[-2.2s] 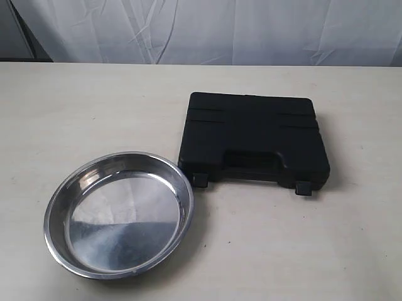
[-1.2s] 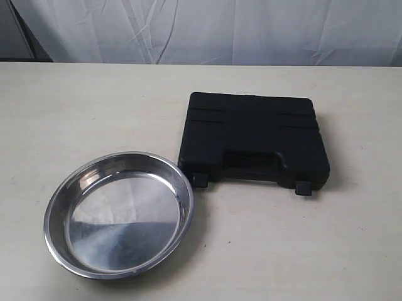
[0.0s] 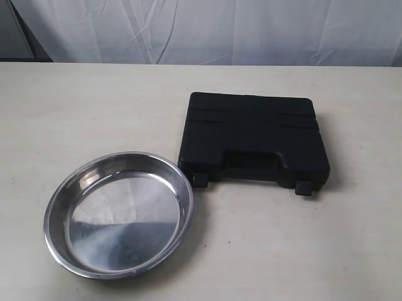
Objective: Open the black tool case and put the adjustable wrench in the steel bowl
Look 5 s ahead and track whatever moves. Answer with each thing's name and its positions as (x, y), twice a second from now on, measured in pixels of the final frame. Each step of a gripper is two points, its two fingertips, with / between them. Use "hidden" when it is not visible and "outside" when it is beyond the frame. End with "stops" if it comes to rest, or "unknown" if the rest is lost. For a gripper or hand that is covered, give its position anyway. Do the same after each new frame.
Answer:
black tool case: (254, 141) (254, 141) (254, 141) (254, 141) (254, 141) (256, 142) (256, 143) (255, 143) (254, 143) (258, 145) (271, 142)
robot's right gripper: outside (321, 99)/(321, 99) (237, 171)/(254, 151) (244, 185)/(256, 168) (245, 183)/(253, 170) (245, 160)/(253, 149) (259, 119)/(259, 119) (246, 178)/(262, 159) (246, 185)/(257, 172) (246, 171)/(257, 158) (260, 120)/(269, 109)

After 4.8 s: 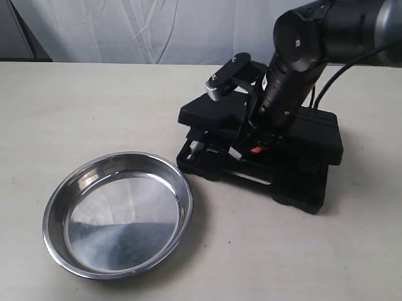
black tool case: (261, 149) (285, 132) (294, 122) (325, 113) (335, 110) (340, 109) (347, 115) (361, 130) stops
adjustable wrench with black handle: hidden (279, 156) (286, 147) (309, 143) (315, 142) stops
robot's right gripper: (248, 152)/(258, 140) (287, 74)/(294, 65) (301, 57)/(307, 49) (353, 46)/(361, 40) (362, 46)/(371, 39) (376, 51)/outside (393, 35)/outside outside (366, 61)/(367, 61) (323, 155)/(323, 155) (327, 98)/(328, 97)

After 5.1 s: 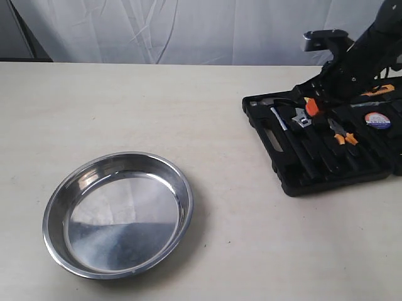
black tool case: (361, 130) (361, 130) (361, 130) (361, 130) (315, 140) (314, 140) (313, 141) (310, 139) stops
adjustable wrench with black handle: (316, 142) (316, 142) (316, 142) (316, 142) (279, 155) (279, 156) (278, 155) (278, 145) (266, 130) (172, 142) (129, 196)
robot's right gripper: (311, 110)/(311, 110) (307, 110)/(312, 109) (299, 136)/(326, 133) (300, 144)/(320, 142) (262, 154)/(272, 153) (261, 150)/(271, 149) (263, 147)/(272, 145) (262, 133)/(272, 132) (249, 126)/(259, 124) (123, 145)/(135, 141) (104, 197)/(117, 192)

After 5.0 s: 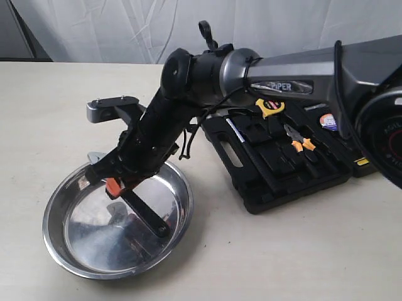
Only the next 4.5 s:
adjustable wrench with black handle: (129, 195) (129, 206) (130, 216) stops
robot's right gripper: (105, 197)/(118, 191) (106, 209)/(123, 201) (104, 163)/(104, 163) (175, 107)/(175, 107) (226, 100)/(226, 100) outside outside stops

